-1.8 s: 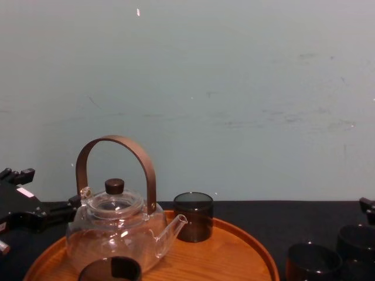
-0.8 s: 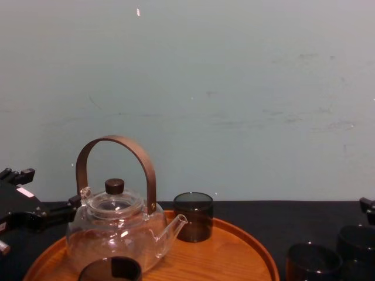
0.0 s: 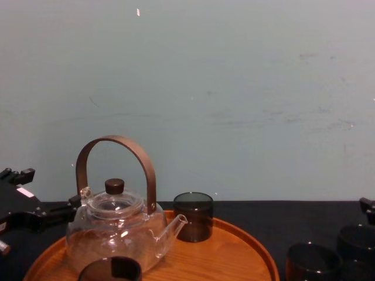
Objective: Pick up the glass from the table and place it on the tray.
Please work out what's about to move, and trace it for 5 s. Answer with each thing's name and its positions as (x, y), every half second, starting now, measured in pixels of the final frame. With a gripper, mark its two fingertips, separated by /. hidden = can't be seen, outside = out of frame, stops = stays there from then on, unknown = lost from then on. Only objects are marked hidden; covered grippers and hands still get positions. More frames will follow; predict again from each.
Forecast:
right gripper: (363, 204)/(374, 180) (362, 205)/(374, 181) (346, 219)/(374, 192) (321, 245)/(356, 216) (305, 267)/(340, 238) (306, 272)/(341, 242) (311, 279)/(346, 263) (308, 280)/(345, 263) (299, 280)/(335, 259) (290, 280)/(325, 260) (287, 280)/(322, 262)

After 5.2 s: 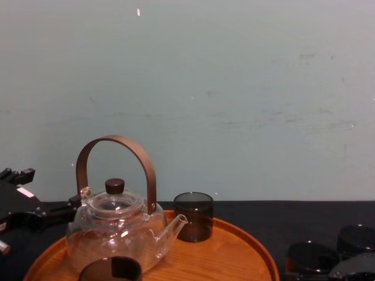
smoky glass cup: (312, 272) (312, 272) (309, 266) (281, 252) (230, 251) (213, 255) (205, 264) (197, 273) (194, 277) (193, 280) (192, 280)
right gripper: (287, 280)/(321, 262) (287, 280)/(321, 262) (285, 272)/(318, 254) (256, 259)/(290, 239) (206, 259)/(241, 237) (187, 263)/(223, 242) (178, 272)/(215, 251) (170, 280)/(207, 261) (168, 280)/(207, 262) (168, 280)/(208, 262) (173, 280)/(214, 260)

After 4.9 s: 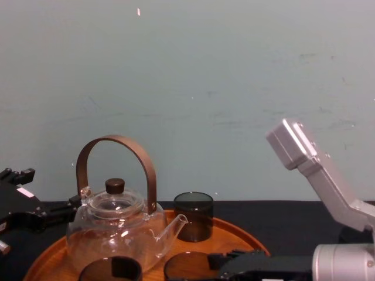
right gripper: (169, 280)/(210, 262) (188, 276)/(228, 251) (226, 275)/(264, 249) (291, 280)/(327, 260) (319, 274)/(349, 254) (337, 266)/(361, 245) (355, 257)/(373, 236) (353, 254)/(374, 234) (347, 253)/(374, 234) (341, 251)/(374, 235) (337, 251)/(372, 236)

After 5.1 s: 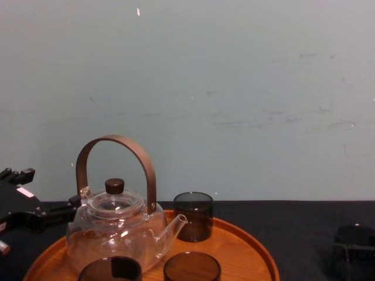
smoky glass cup: (357, 254) (357, 253) (357, 253) (354, 245) (326, 223) (284, 210) (258, 212) (251, 218) (246, 223) (240, 231) (238, 238)
right gripper: (336, 251)/(371, 236) (337, 251)/(369, 237) (337, 251)/(369, 237) (335, 240)/(367, 229) (307, 220)/(338, 208) (264, 209)/(295, 194) (239, 211)/(269, 196) (232, 216)/(262, 202) (226, 221)/(256, 207) (221, 229)/(251, 215) (218, 236)/(248, 222)

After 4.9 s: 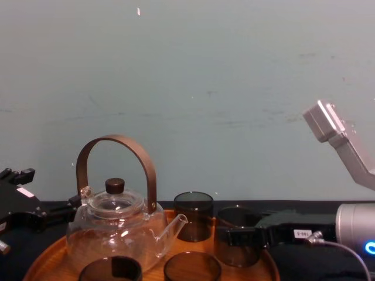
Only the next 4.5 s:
smoky glass cup: (238, 237) (236, 242) (237, 244) stops
right gripper: (218, 235)/(248, 221) (216, 241)/(246, 226) (217, 244)/(247, 228) (217, 245)/(247, 229) (219, 241)/(249, 225) (223, 228)/(254, 211) (235, 214)/(267, 198) (278, 197)/(311, 183) (315, 189)/(349, 177) (332, 191)/(367, 180)

